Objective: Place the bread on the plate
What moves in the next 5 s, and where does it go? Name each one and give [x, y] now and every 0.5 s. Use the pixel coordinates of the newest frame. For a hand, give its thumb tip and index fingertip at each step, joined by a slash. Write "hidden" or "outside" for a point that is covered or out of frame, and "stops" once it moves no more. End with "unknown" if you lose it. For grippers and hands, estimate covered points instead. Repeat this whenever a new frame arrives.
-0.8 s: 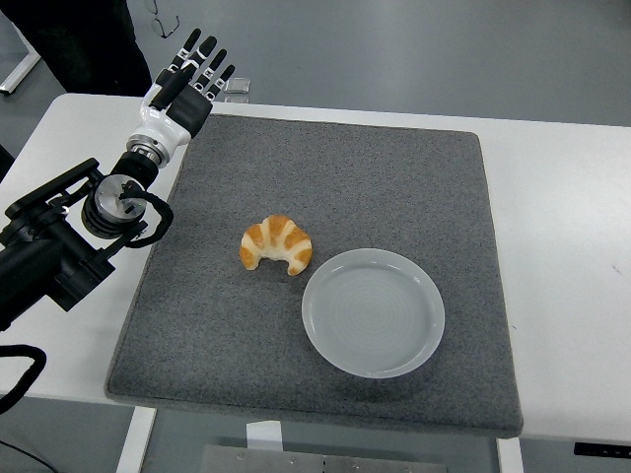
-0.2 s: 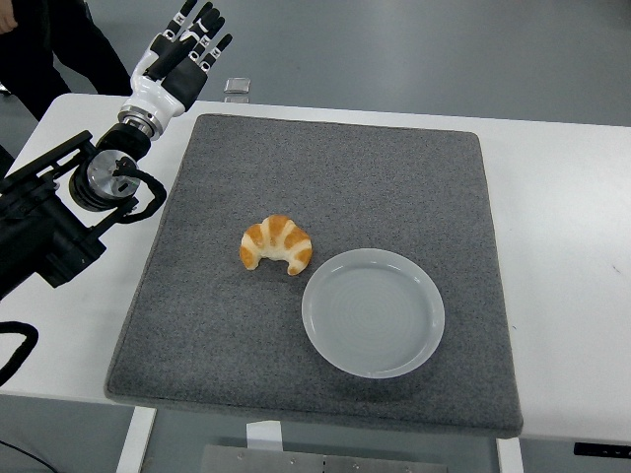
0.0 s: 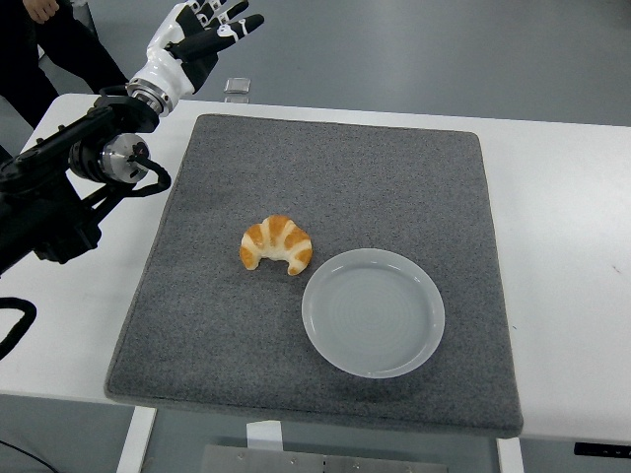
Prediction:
croissant bread: [276, 243] [276, 243] [276, 243] [276, 243] [276, 243] [276, 243] [275, 242] [273, 237] [276, 229] [300, 207] [332, 101]
black and white robot hand: [262, 19]/[219, 0] [318, 39]/[290, 2] [304, 167]/[323, 103] [268, 235]/[313, 172] [272, 258]/[319, 198] [274, 271]/[320, 219] [273, 268]/[311, 232] [278, 254]/[306, 229] [281, 245]/[308, 220] [304, 223]/[334, 198] [337, 120]/[375, 91]

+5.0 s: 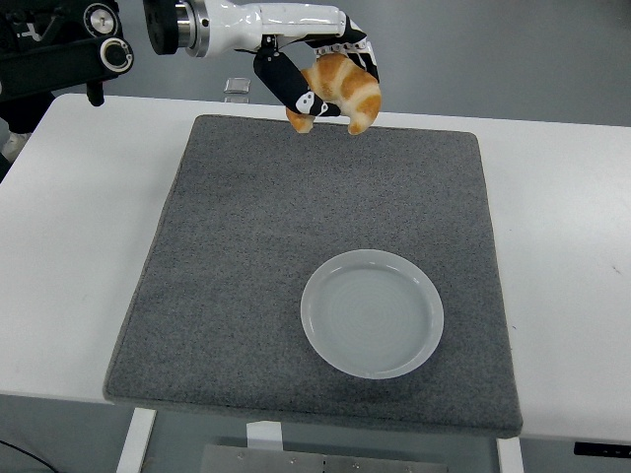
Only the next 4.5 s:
croissant bread: [335, 92] [395, 165] [391, 272] [375, 291] [363, 304] stops
black and white robot hand: [340, 111]/[379, 82] [395, 182]/[443, 163] [388, 286]/[431, 281] [371, 304]/[412, 299] [360, 316]/[399, 312] [361, 321]/[409, 308] [372, 277]/[439, 237] [393, 60]/[380, 36] [250, 7]/[238, 0] [175, 45]/[176, 24]

